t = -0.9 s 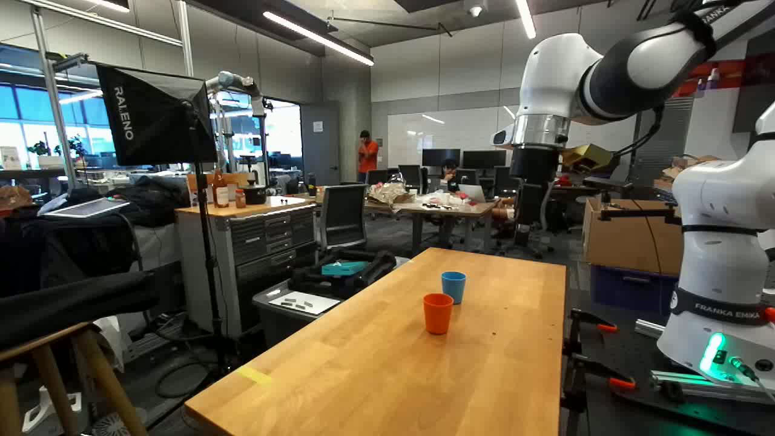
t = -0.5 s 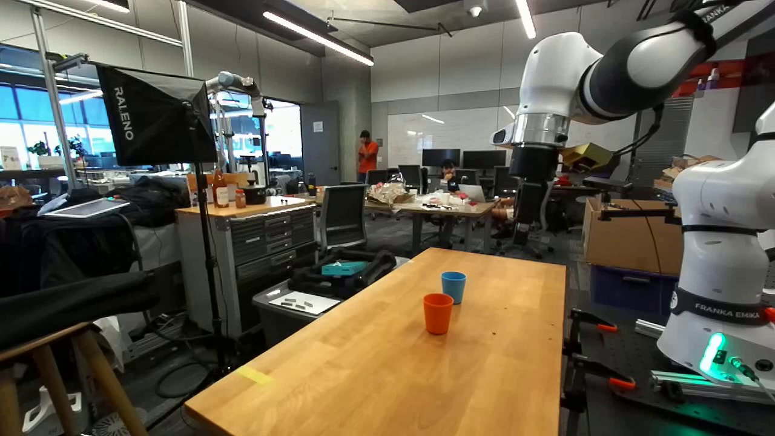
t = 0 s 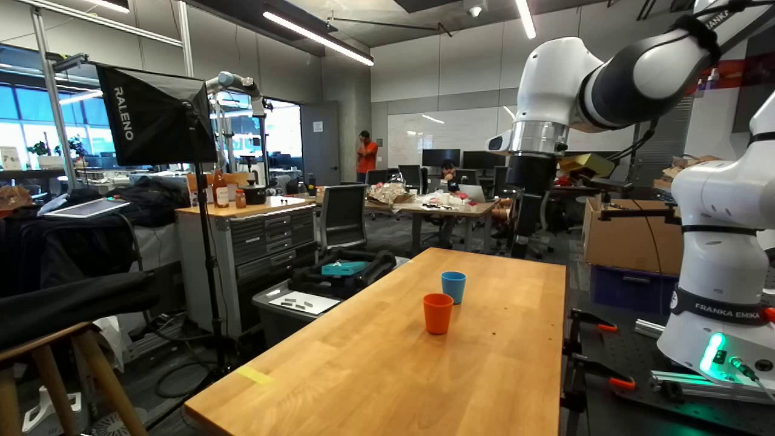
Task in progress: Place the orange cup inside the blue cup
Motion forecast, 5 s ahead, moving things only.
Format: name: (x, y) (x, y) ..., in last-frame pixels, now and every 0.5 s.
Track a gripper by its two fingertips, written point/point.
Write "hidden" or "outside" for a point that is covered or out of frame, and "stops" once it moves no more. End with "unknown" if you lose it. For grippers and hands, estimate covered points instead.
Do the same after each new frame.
gripper: (511, 247)/(517, 257) (505, 297)/(524, 317) (500, 307)/(520, 328) (470, 293)/(478, 310) (424, 268)/(410, 283) (427, 272)/(408, 288) (439, 276)/(419, 294) (446, 286)/(425, 304) (445, 300)/(426, 315) (433, 315)/(427, 319) (420, 309)/(419, 310)

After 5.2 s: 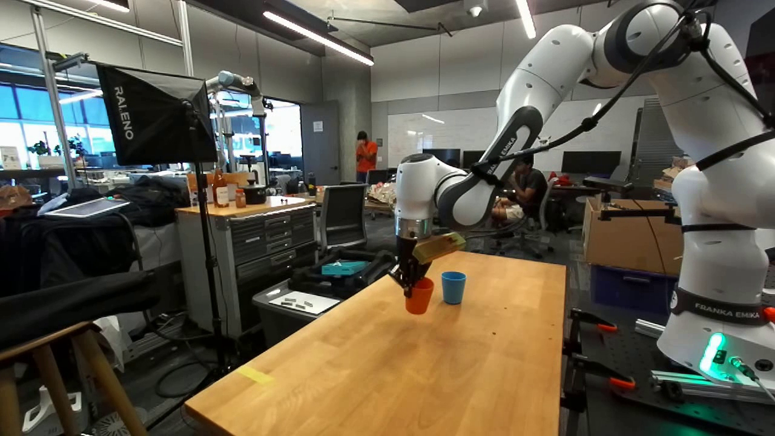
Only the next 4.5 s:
orange cup: (418, 296) (421, 271) (425, 247) (434, 253) (443, 259) (452, 265) (452, 274) (452, 282) stops
gripper: (410, 296)/(409, 297) (402, 263)/(400, 264) (416, 246)/(414, 247) (431, 243)/(429, 244) (448, 259)/(446, 260) (443, 264)/(441, 264) (444, 263)/(433, 267) (433, 258)/(407, 265) (404, 261)/(376, 261) (385, 254)/(360, 255)

